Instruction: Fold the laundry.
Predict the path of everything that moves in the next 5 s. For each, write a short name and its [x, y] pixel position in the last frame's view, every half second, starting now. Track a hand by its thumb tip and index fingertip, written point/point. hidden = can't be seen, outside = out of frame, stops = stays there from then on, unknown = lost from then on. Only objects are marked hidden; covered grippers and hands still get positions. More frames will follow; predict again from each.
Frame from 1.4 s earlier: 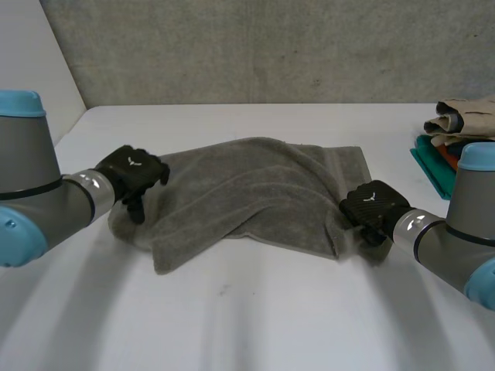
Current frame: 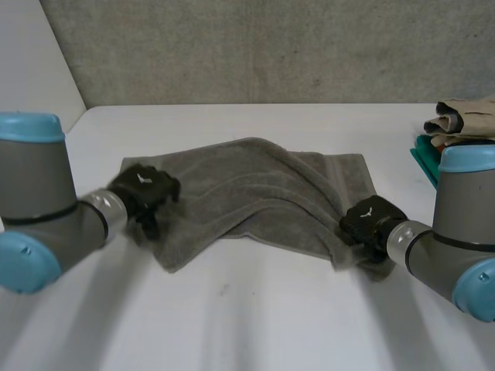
gray towel: [256, 202] [260, 203] [264, 204] [262, 199] [257, 190] [252, 181] [251, 181] [251, 182] [249, 177] [246, 172] [243, 169]
left black-gloved robot hand: [153, 237]/[176, 199] [155, 230]/[174, 198] [158, 223]/[172, 197] [153, 218]/[166, 195] [143, 215]/[157, 193] [133, 212]/[147, 190] [125, 219]/[135, 190] [129, 229]/[141, 197] [139, 220]/[149, 190] [138, 199]/[146, 179] [131, 197]/[140, 182]
right black-gloved robot hand: [373, 257]/[348, 240] [382, 254]/[358, 235] [391, 251]/[369, 230] [390, 245]/[369, 224] [382, 237]/[362, 218] [374, 230]/[355, 212] [390, 243]/[370, 209] [386, 252]/[366, 218] [376, 247]/[358, 215] [370, 221]/[353, 194] [360, 208]/[346, 183]

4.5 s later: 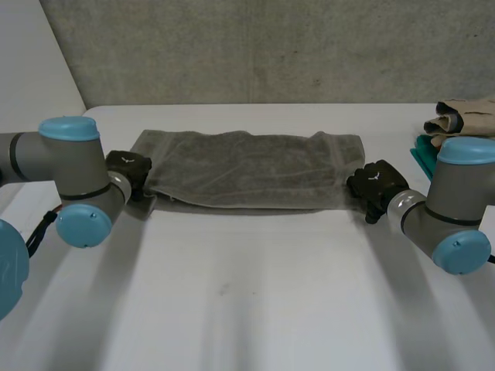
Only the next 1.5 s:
gray towel: [246, 172] [243, 169] [239, 167] [235, 165]
left black-gloved robot hand: [138, 199]/[146, 179] [131, 197]/[140, 182] [143, 220]/[154, 189] [147, 211]/[156, 190]
right black-gloved robot hand: [370, 221]/[353, 194] [360, 208]/[346, 183] [355, 194]/[337, 167] [355, 175]/[344, 155]

